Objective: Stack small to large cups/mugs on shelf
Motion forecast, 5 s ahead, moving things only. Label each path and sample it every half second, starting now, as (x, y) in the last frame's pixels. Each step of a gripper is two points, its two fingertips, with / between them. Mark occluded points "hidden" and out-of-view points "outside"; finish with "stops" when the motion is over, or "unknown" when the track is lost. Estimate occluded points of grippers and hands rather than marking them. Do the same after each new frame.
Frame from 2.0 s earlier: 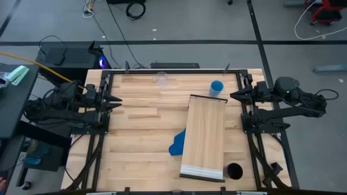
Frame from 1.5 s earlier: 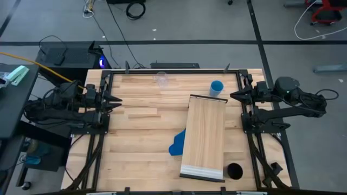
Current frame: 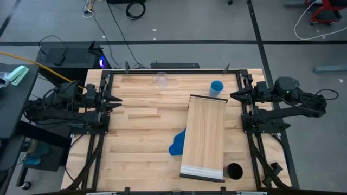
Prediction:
robot's left gripper: (123, 100)/(122, 104) (114, 91)/(113, 95) (112, 85)/(111, 89) (111, 73)/(112, 75) (128, 82)/(129, 84) (139, 94)/(140, 96) (145, 102)/(146, 104) (150, 105)/(151, 107) (156, 107)/(157, 109) stops
robot's right gripper: (229, 96)/(229, 95) (229, 96)/(229, 95) (232, 91)/(231, 90) (237, 74)/(237, 73) (241, 84)/(241, 84) (244, 97)/(245, 97) (244, 103)/(245, 103) (231, 116)/(232, 116) (228, 115)/(229, 115) (220, 116)/(220, 116) (212, 119)/(212, 118)

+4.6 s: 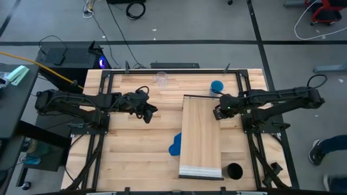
wooden shelf: (201, 137) (196, 138) (194, 138) (194, 138) (192, 138) (188, 139) (187, 139) (185, 138) stops
robot's left gripper: (157, 108)/(158, 110) (156, 108)/(158, 110) (156, 110)/(157, 111) (165, 119)/(166, 120) (167, 124)/(168, 125) (166, 124)/(167, 125) (165, 124)/(166, 125) (165, 124)/(166, 125) (165, 124)/(166, 125) (161, 130)/(161, 130) (159, 140)/(159, 141)
robot's right gripper: (219, 116)/(219, 116) (211, 118)/(211, 118) (217, 124)/(217, 124) (216, 139)/(216, 139) (210, 143)/(210, 143) (206, 144)/(206, 144) (206, 145)/(206, 145) (208, 153)/(208, 153) (203, 152)/(203, 152) (212, 130)/(212, 130) (208, 109)/(208, 109)

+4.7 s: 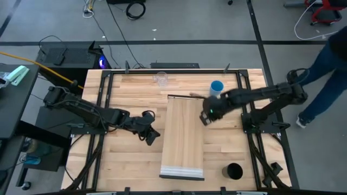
robot's left gripper: (160, 135)/(160, 136) (159, 142)/(159, 142) (159, 144)/(160, 145) (160, 142)/(160, 143) (160, 134)/(161, 135) (154, 118)/(154, 118) (148, 100)/(148, 100) stops
robot's right gripper: (209, 118)/(209, 118) (205, 108)/(205, 108) (202, 113)/(202, 113) (199, 115)/(200, 115) (203, 115)/(203, 115) (207, 109)/(208, 109) (226, 108)/(227, 108) (239, 142)/(239, 142) (249, 161)/(250, 160) (241, 163)/(244, 160) (239, 165)/(241, 162)

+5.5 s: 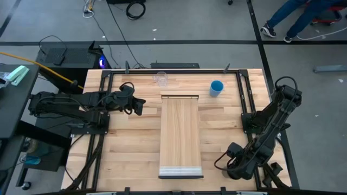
black cup: (233, 171) (229, 159) (226, 147) (220, 121) (216, 97) (217, 95) (214, 100) (209, 95) (201, 84) (197, 81) (199, 85)
robot's left gripper: (145, 100)/(146, 101) (145, 101)/(146, 102) (145, 101)/(145, 102) (143, 94)/(144, 94) (140, 86)/(141, 86) stops
robot's right gripper: (236, 167)/(239, 164) (234, 164)/(235, 162) (231, 150)/(231, 150) (228, 116)/(228, 116) (226, 91)/(226, 91) (225, 90)/(225, 90) (221, 97)/(221, 97) (214, 88)/(214, 88) (206, 80)/(206, 80) (201, 75)/(201, 75) (203, 78)/(204, 78)

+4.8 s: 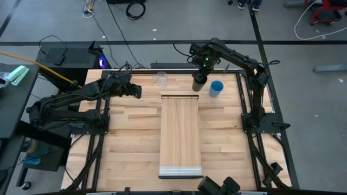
black cup: (199, 83) (199, 87) (202, 92) (214, 110) (212, 123) stops
robot's right gripper: (204, 76)/(204, 76) (203, 79)/(203, 79) (206, 84)/(206, 84) (219, 103)/(219, 103) (217, 116)/(217, 116) (215, 119)/(216, 119) (214, 120)/(215, 119) (214, 120)/(215, 118) (214, 115)/(215, 113) (223, 85)/(225, 84) (220, 83)/(223, 82)

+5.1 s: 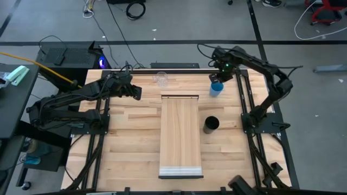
blue cup: (216, 89) (216, 89) (216, 89) (215, 88) (219, 87) (230, 101) (236, 129) (227, 140) (217, 151) stops
robot's right gripper: (220, 83)/(222, 83) (220, 82)/(222, 82) (219, 84)/(221, 83) (220, 85)/(220, 85) (225, 83)/(225, 83) (236, 96)/(236, 96) (243, 129)/(243, 129) (229, 145)/(229, 145) (220, 145)/(220, 145) (218, 145)/(218, 145) (217, 145)/(218, 144)

